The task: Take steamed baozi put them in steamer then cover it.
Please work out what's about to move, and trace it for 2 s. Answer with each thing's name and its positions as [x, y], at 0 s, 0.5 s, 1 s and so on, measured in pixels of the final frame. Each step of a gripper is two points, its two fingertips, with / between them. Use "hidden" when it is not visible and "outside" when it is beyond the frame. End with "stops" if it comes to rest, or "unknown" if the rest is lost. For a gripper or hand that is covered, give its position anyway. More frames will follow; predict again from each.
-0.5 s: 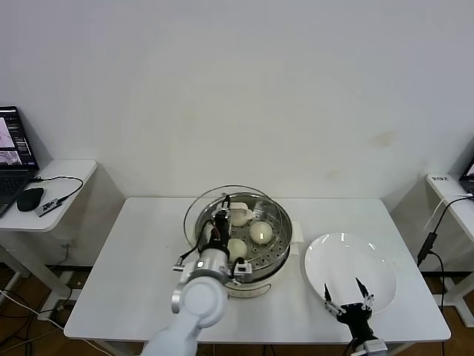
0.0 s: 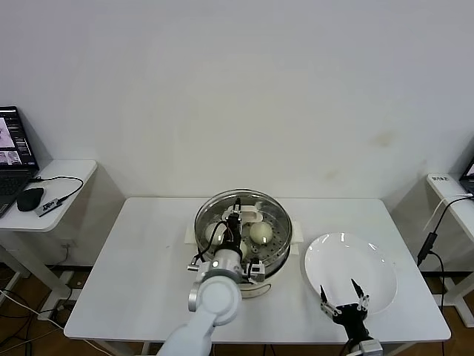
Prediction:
robot's left gripper: [240, 198]/[240, 200] [243, 202]/[243, 204] [243, 203]/[244, 207] [241, 200]/[244, 217] [219, 216]/[233, 239]

